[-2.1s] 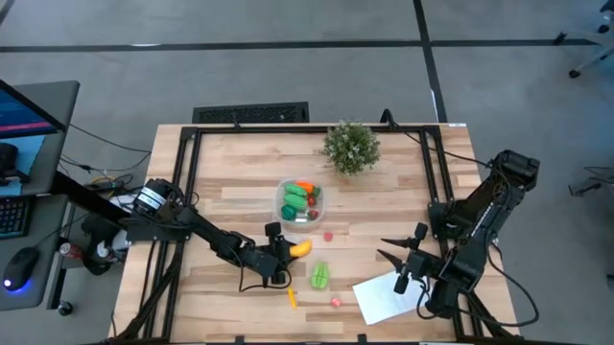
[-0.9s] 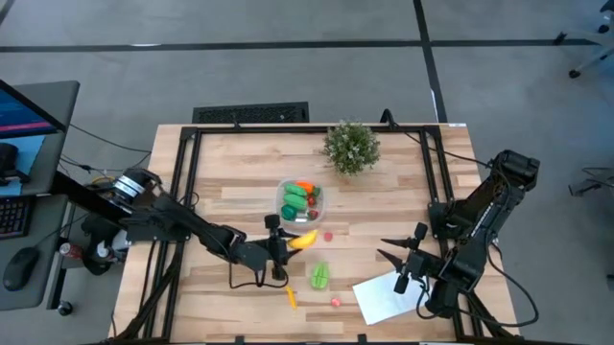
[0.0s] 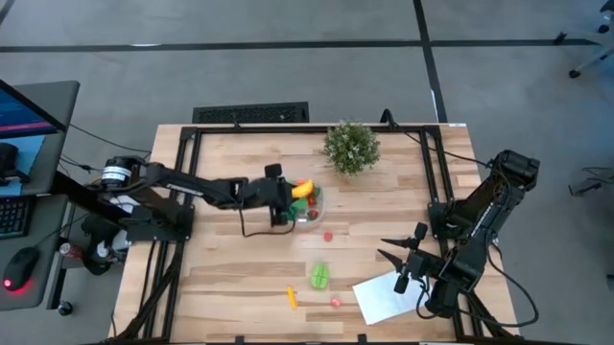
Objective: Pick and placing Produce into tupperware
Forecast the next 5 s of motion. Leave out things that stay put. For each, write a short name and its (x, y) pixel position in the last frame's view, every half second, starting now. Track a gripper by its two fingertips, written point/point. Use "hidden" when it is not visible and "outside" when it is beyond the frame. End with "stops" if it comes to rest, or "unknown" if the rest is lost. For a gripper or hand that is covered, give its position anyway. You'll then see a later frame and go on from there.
robot's left gripper: (297, 187)/(298, 197) (296, 184)/(297, 194) (297, 185)/(298, 195) (297, 185)/(298, 198) (299, 206)/(297, 221) (285, 244)/(281, 257) (278, 254)/(274, 266) stops
robot's right gripper: (378, 249)/(381, 240) (378, 248)/(381, 240) (378, 248)/(381, 240) (378, 248)/(381, 240) (372, 249)/(375, 240) (350, 249)/(352, 242) (345, 245)/(348, 235) (336, 243)/(339, 230) (330, 241)/(333, 228) (325, 241)/(327, 230) (326, 239)/(327, 232)

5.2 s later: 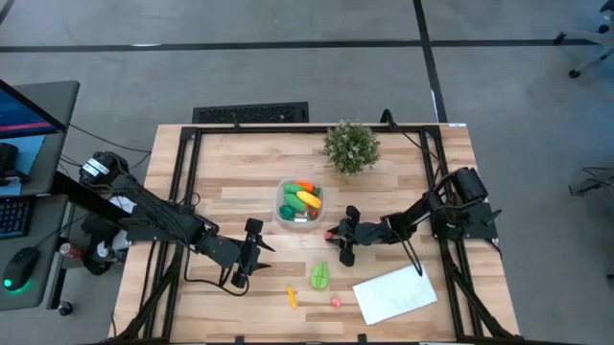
small pink toy fruit: (328, 236) (323, 235) (318, 230) (312, 209) (301, 208) (301, 211) (298, 218) stops
robot's left gripper: (275, 252)/(271, 265) (275, 252)/(271, 265) (274, 252)/(271, 265) (274, 251)/(271, 265) (273, 251)/(270, 264) (273, 250)/(270, 264) (273, 251)/(270, 264) (284, 266)/(279, 278) (292, 283)/(284, 294) (293, 284)/(285, 294) (296, 287)/(288, 297)
robot's right gripper: (326, 239)/(327, 233) (323, 240)/(324, 234) (317, 234)/(317, 227) (310, 213)/(311, 205) (299, 211)/(300, 204) (301, 213)/(301, 206) (300, 219)/(301, 206) (324, 247)/(322, 234) (342, 258)/(341, 247) stops

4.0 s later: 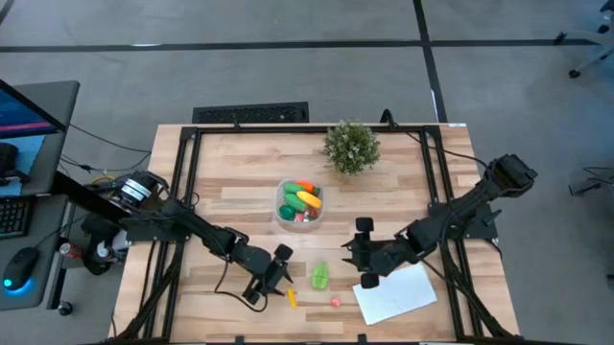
thin yellow toy vegetable: (292, 297) (292, 297) (292, 297) (292, 297) (292, 297) (293, 297) (294, 297) (296, 296) (297, 296) (297, 282) (290, 252)
robot's left gripper: (292, 283)/(284, 294) (293, 284)/(285, 294) (296, 287)/(288, 297) (297, 290)/(289, 300) (297, 291)/(288, 301) (296, 289)/(290, 296) (295, 290)/(291, 295) (295, 290)/(292, 293) (295, 290)/(293, 293) (295, 278)/(293, 281) (289, 253)/(288, 256)

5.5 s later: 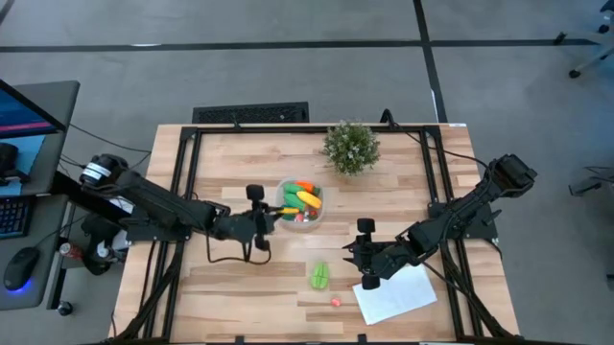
thin yellow toy vegetable: (287, 211) (286, 193) (287, 188) hidden hidden hidden (282, 204) stops
robot's left gripper: (283, 209)/(284, 212) (283, 189)/(284, 192) (283, 185)/(285, 187) (285, 191)/(287, 193) (286, 192)/(289, 198) (295, 238)/(294, 245) (287, 254)/(285, 262) (285, 253)/(284, 261) (283, 253)/(281, 261) stops
robot's right gripper: (344, 258)/(343, 249) (344, 258)/(343, 249) (344, 258)/(343, 249) (344, 258)/(343, 249) (344, 257)/(344, 248) (339, 266)/(338, 258) (332, 275)/(328, 264) (329, 279)/(322, 264) (326, 285)/(316, 273) stops

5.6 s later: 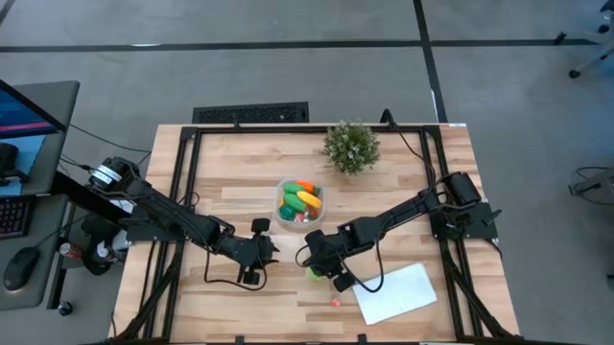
robot's right gripper: (318, 274)/(314, 269) (317, 272)/(315, 270) (318, 269)/(317, 267) (319, 267)/(319, 266) (324, 273)/(319, 263) (326, 277)/(317, 260) (325, 278)/(316, 262) (325, 277)/(317, 260) (325, 276)/(318, 261) (325, 275)/(318, 261) (330, 273)/(323, 260)

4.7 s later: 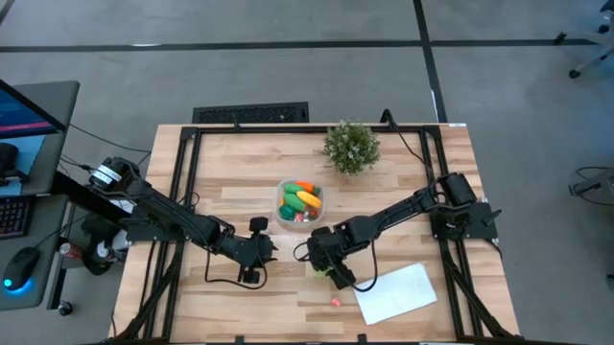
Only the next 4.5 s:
robot's right gripper: (326, 275)/(320, 261) (330, 271)/(324, 258) (330, 261)/(324, 247) (322, 241)/(317, 226) (318, 222)/(315, 207) (313, 218)/(309, 204) (305, 218)/(302, 204) (305, 218)/(301, 204) (299, 215)/(296, 201) (297, 214)/(295, 199)

